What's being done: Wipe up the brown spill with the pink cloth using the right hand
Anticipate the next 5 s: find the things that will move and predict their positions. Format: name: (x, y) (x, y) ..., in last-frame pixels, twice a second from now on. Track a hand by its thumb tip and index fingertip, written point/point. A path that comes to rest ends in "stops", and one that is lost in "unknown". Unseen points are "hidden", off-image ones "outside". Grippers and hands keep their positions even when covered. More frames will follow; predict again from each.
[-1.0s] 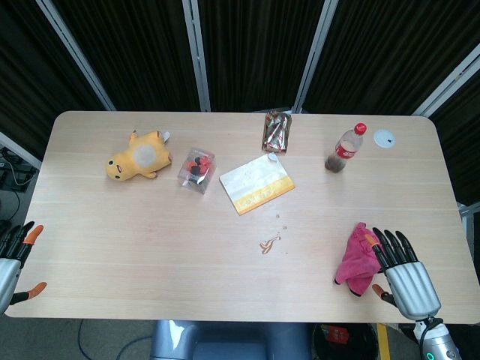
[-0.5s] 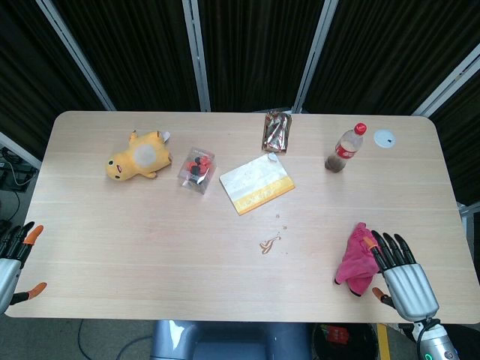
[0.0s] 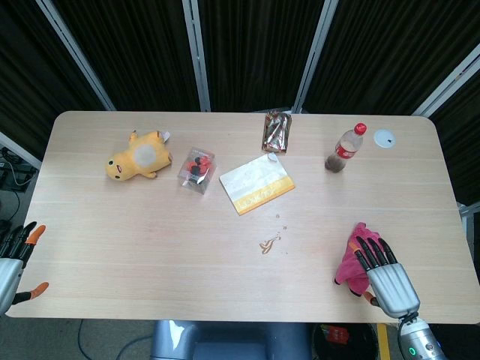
pink cloth: (359, 259) (359, 259) (359, 259) (360, 256) (355, 254) (331, 250) (305, 247) (279, 249) (253, 252) (248, 250) (274, 235)
right robot hand: (365, 292)/(350, 244) (359, 295)/(344, 243) (363, 285)/(355, 237) (365, 274)/(362, 238) (360, 261)/(361, 244) (338, 254)/(338, 241) (312, 252)/(311, 238) (285, 254)/(284, 241) (259, 255)/(259, 242) (255, 253)/(253, 240) (280, 238)/(280, 225)

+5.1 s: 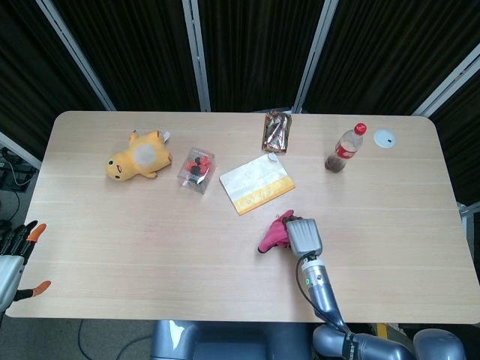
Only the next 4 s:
pink cloth: (281, 232) (305, 217) (299, 220) (282, 231) (266, 244) (289, 239) (338, 225) (344, 222) (338, 220)
right robot hand: (286, 235)/(287, 222) (311, 221)/(312, 208) (305, 223)/(305, 210) (289, 235)/(289, 222) (274, 247)/(273, 233) (298, 243)/(297, 228) (348, 233)/(349, 215) (360, 234)/(364, 200) (371, 252)/(376, 201)

